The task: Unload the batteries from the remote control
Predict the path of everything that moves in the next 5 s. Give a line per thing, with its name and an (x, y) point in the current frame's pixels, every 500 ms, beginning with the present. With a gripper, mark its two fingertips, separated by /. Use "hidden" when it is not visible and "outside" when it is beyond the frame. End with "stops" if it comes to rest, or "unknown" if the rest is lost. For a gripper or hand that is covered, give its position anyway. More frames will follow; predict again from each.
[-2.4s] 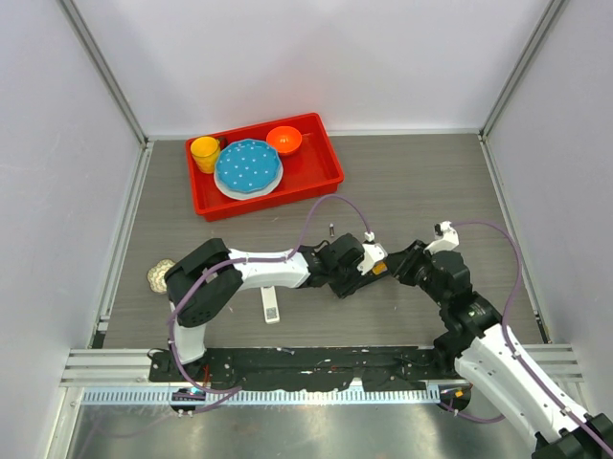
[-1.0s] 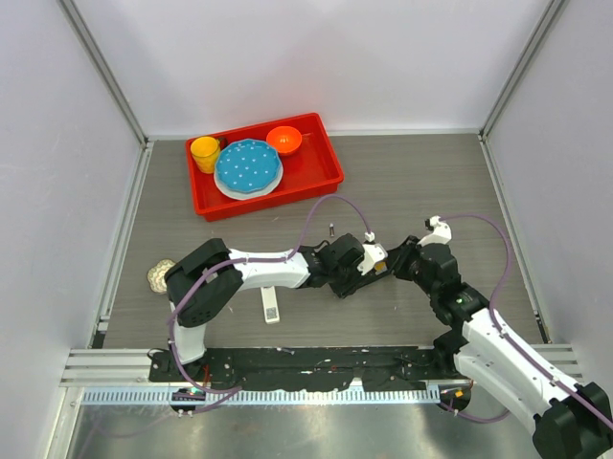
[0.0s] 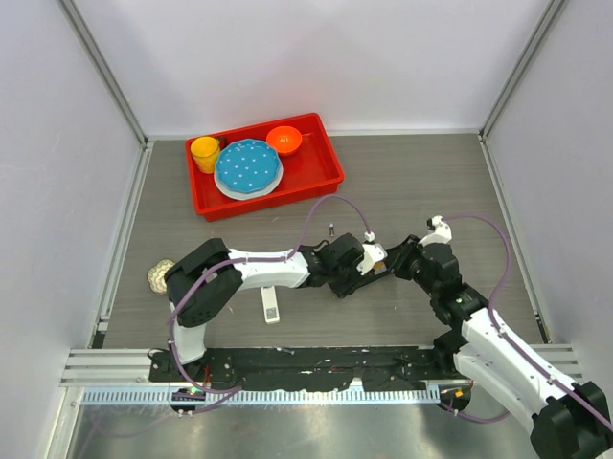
orange battery: hidden hidden hidden hidden hidden hidden (355, 281) (355, 281) (355, 281) (354, 286) (348, 300)
robot's left gripper: (347, 283)/(352, 292) (345, 283)/(351, 292) (345, 281)/(351, 290) (346, 280)/(352, 289) (345, 279)/(358, 297) (332, 280)/(346, 299) (326, 269)/(342, 286) stops

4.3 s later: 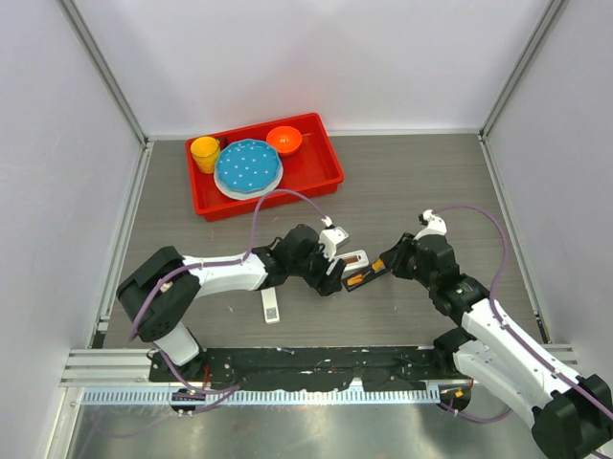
orange-handled screwdriver: (375, 266) (373, 267) (371, 268) (369, 269) (374, 270) (378, 271) (381, 272) (382, 274) stops
orange battery: (355, 281) (350, 295) (345, 310) (340, 323) (343, 334) (345, 346) (347, 353) stops
orange battery: (354, 278) (354, 278) (354, 278) (354, 278) (358, 282) (362, 286) (365, 289) stops
robot's left gripper: (327, 271)/(341, 287) (328, 273)/(342, 288) (329, 273)/(342, 289) (340, 269)/(354, 281) (340, 274)/(353, 285) (355, 292)/(363, 302) (353, 296)/(354, 297) (351, 288)/(351, 288) (357, 288)/(358, 288) stops
robot's right gripper: (382, 256)/(388, 257) (377, 261)/(383, 262) (368, 260)/(373, 261) (377, 259)/(383, 260) (384, 259)/(389, 260) (385, 258)/(391, 260) (388, 261)/(394, 262) (389, 265)/(394, 267) stops

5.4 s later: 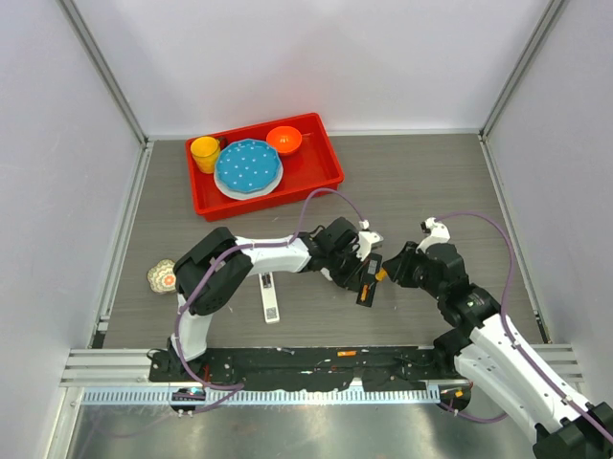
orange-handled screwdriver: (379, 276) (380, 277) (381, 277) (380, 276) (376, 277) (373, 278) (371, 272) (359, 259) (348, 246) (336, 236) (327, 230)
orange battery: (364, 293) (365, 293) (365, 293) (365, 293) hidden hidden (367, 259) stops
robot's left gripper: (359, 290)/(359, 290) (359, 290)/(359, 291) (359, 291)/(360, 291) (360, 292)/(360, 292) (359, 293)/(359, 293) (360, 295)/(360, 296) (341, 284)/(349, 293) (332, 263)/(347, 277) (349, 264)/(353, 266) (335, 250)/(337, 251) (324, 250)/(327, 252)
robot's right gripper: (384, 265)/(390, 265) (386, 265)/(391, 265) (386, 266)/(392, 267) (383, 264)/(389, 265) (381, 260)/(386, 262) (380, 265)/(383, 267) (379, 256)/(383, 258) (365, 252)/(369, 253) (346, 230)/(349, 232) (338, 205)/(352, 211) (331, 209)/(337, 213)

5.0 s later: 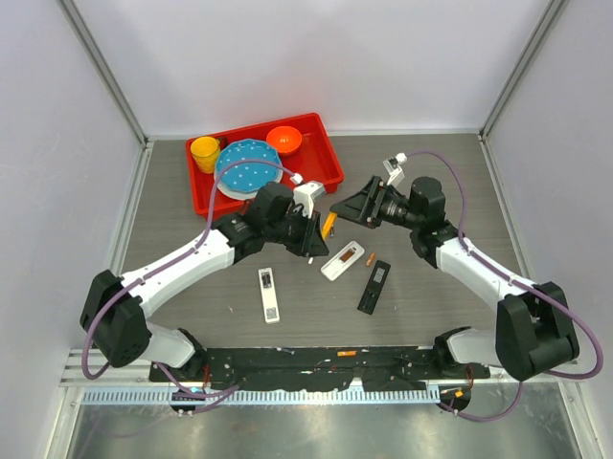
orange-handled screwdriver: (327, 230) (327, 231) (328, 238) (333, 245) (340, 246) (348, 245) (346, 251) (345, 258) (341, 260) stops
slim white remote with QR label: (269, 296) (269, 296) (269, 296) (269, 296) (271, 296) (307, 302) (310, 302) stops
robot's left gripper: (325, 250)/(327, 251) (324, 251)/(327, 252) (308, 242)/(332, 250) (262, 256)/(295, 257) (267, 285)/(273, 285) (315, 287)/(322, 292) (296, 297)/(314, 311) (296, 309)/(304, 316) stops
robot's right gripper: (331, 209)/(339, 214) (326, 215)/(329, 217) (328, 219)/(330, 220) (339, 226)/(343, 227) (343, 226)/(346, 227) (351, 228)/(354, 229) (355, 232)/(358, 233) (350, 240)/(354, 240) (343, 242)/(347, 242) stops

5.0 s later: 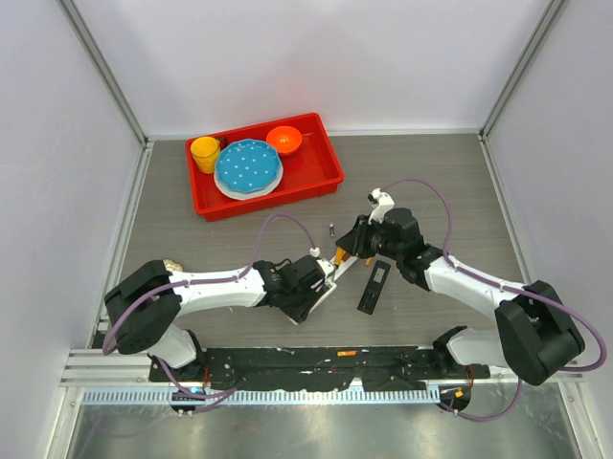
orange-handled screwdriver: (338, 260) (339, 256) (336, 262) (335, 263) (330, 260) (325, 257) (330, 255) (339, 255) (341, 261) stops
robot's right gripper: (338, 243)/(342, 242) (341, 236)/(346, 235) (337, 245)/(341, 244) (335, 247)/(339, 246) (329, 247)/(333, 245) (325, 244)/(329, 243) (328, 242)/(332, 241) (344, 234)/(348, 233) (345, 245)/(349, 245) stops

